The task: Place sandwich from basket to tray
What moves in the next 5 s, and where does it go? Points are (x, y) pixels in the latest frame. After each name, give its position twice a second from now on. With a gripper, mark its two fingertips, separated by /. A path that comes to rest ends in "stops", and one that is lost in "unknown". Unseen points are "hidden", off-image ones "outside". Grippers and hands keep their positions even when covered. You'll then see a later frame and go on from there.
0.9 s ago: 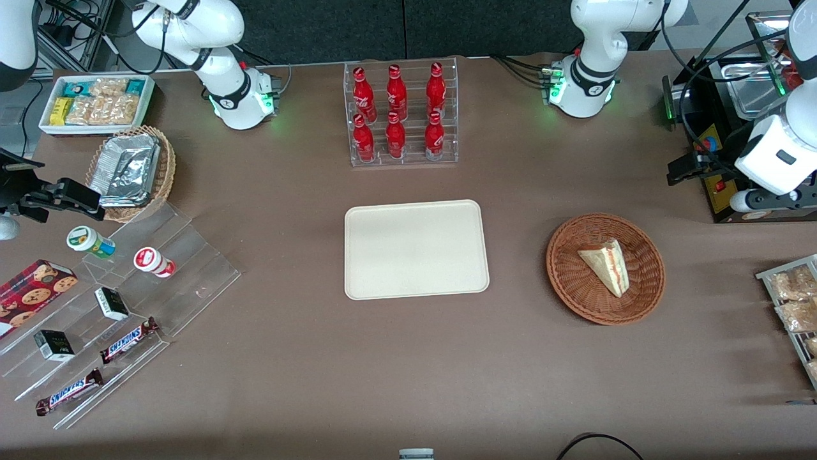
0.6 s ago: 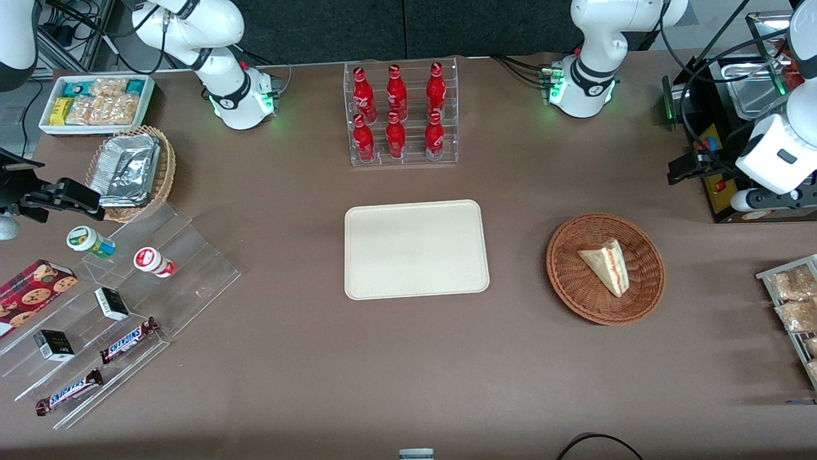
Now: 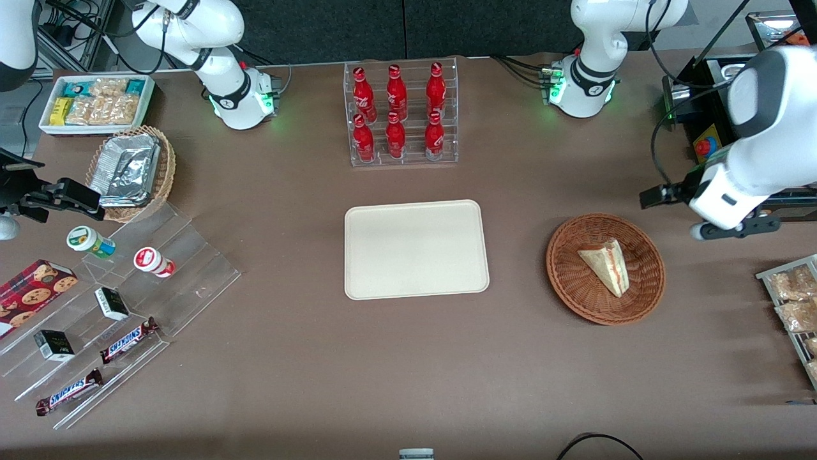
triangular sandwich: (608, 264) (608, 264) (608, 264) (608, 264) (608, 264) (606, 264) (590, 260) (534, 254) (451, 248) (427, 242) (423, 241)
gripper: (644, 205)/(687, 198) (624, 239)/(658, 224) (615, 260)/(641, 239) (602, 268)/(627, 248) (599, 266)/(617, 251) (602, 261)/(609, 254) (595, 255)/(600, 252) (531, 241)/(537, 239) (450, 234)/(456, 233) (425, 231)/(430, 231) (423, 232)/(429, 231)

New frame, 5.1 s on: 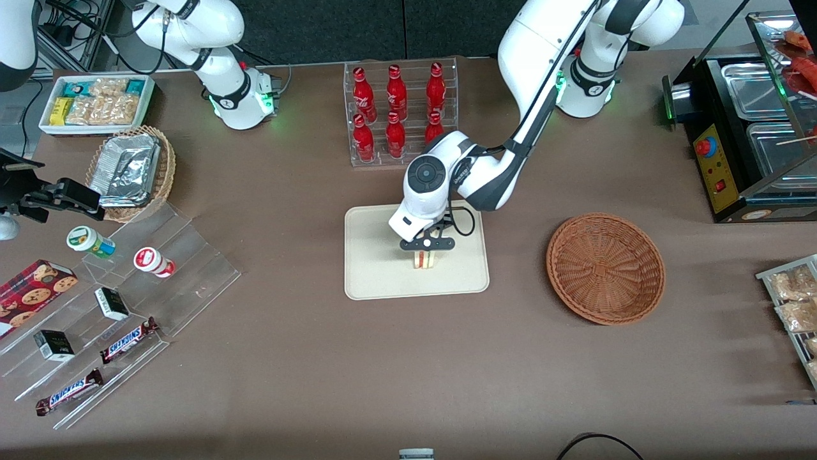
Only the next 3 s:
gripper: (422, 232)/(429, 232) (409, 233)/(436, 232) (414, 236)/(449, 236) (472, 243)/(510, 241) (525, 264)/(567, 260) (600, 248)/(645, 245) (645, 190)/(693, 188)

